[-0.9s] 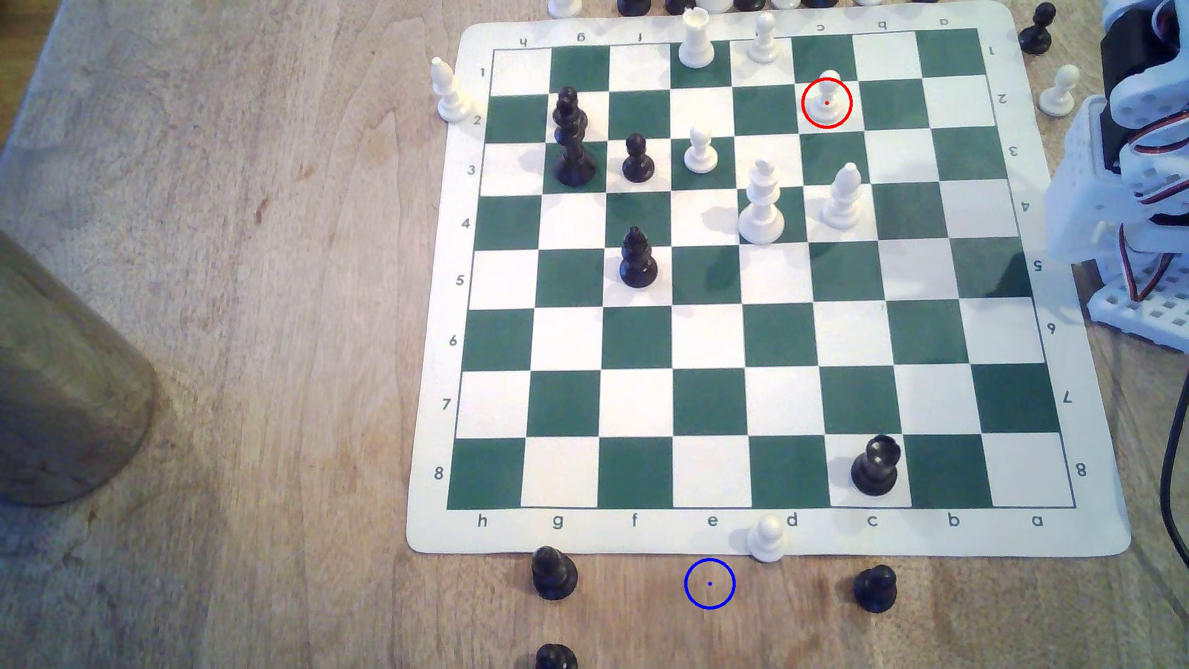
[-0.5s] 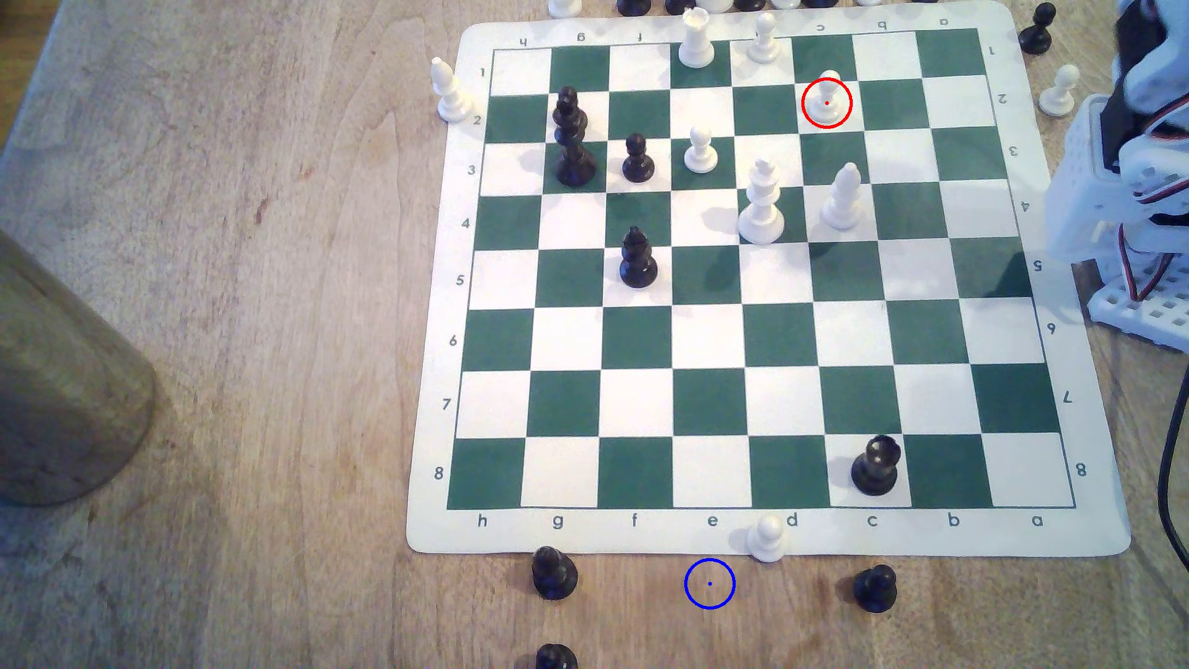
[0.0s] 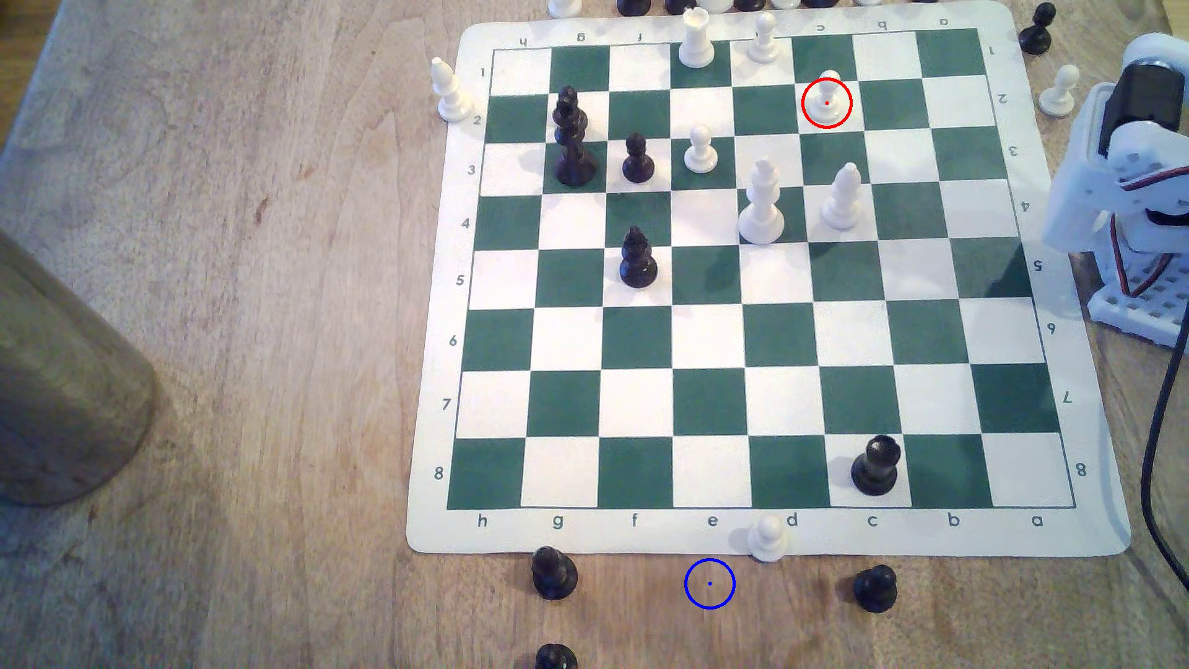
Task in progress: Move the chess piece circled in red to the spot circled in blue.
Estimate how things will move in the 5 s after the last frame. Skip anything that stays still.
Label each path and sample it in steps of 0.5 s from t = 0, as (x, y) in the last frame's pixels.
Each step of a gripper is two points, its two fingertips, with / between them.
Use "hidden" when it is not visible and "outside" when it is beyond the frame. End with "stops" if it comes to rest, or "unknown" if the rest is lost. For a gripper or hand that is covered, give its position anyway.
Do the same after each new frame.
white pawn: (827, 98) (827, 98) (827, 98) (827, 98) (827, 98) (826, 99) (825, 100) (816, 113) (801, 134) (783, 184) (748, 353)
gripper: outside outside (864, 32)/(854, 45) (857, 61)/(840, 79) (836, 69)/(814, 91) (834, 74)/(817, 91) (817, 75)/(801, 92) (817, 81)/(810, 88) (819, 62)/(813, 69) (766, 163)/(764, 173) (751, 406)/(756, 418)

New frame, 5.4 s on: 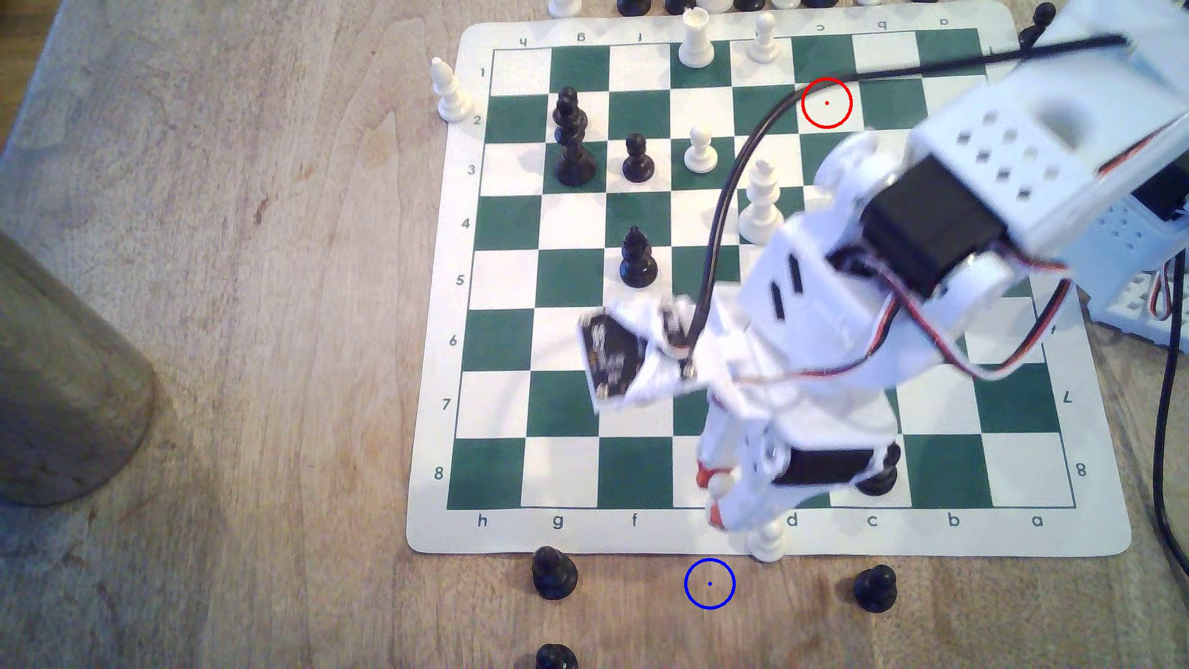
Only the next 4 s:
white pawn: (721, 489) (711, 565) (711, 571) (713, 580) stops
gripper: (707, 497)/(713, 510) (696, 563)/(702, 576) (692, 563)/(698, 575) (694, 567)/(700, 579) (694, 566)/(699, 578) (704, 580)/(710, 593) (701, 569)/(723, 615) (728, 411)/(749, 462) (855, 195)/(855, 199)

